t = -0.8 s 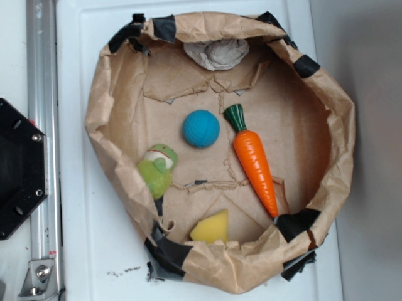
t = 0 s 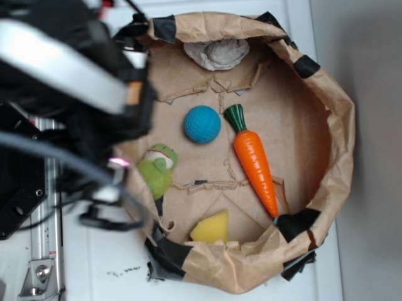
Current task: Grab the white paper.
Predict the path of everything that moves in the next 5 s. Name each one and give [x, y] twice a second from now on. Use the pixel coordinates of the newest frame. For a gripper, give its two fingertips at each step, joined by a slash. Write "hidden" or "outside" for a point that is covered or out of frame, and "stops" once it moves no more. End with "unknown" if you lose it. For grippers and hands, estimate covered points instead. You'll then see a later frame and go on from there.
robot's right gripper: [126, 87]/[114, 170] [217, 71]/[199, 138] [220, 63]/[198, 120] [212, 60]/[178, 111] [213, 45]/[176, 95] [229, 22]/[193, 73] [233, 20]/[196, 69] [217, 31]/[189, 66] [215, 38]/[201, 58] [215, 39]/[206, 52] [206, 70]/[199, 85]

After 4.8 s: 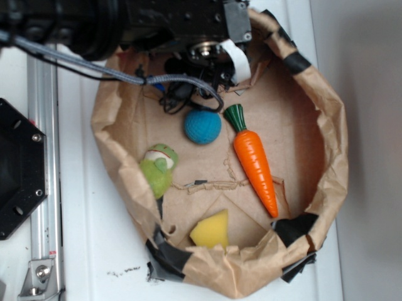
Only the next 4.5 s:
robot's right gripper: [209, 47]/[202, 60] [210, 119]/[205, 137] [211, 118]/[204, 146] [228, 61]/[192, 113] [219, 41]/[175, 85] [224, 29]/[181, 70] [230, 15]/[190, 56] [232, 14]/[194, 55] [229, 22]/[204, 51] [218, 49]/[199, 80]

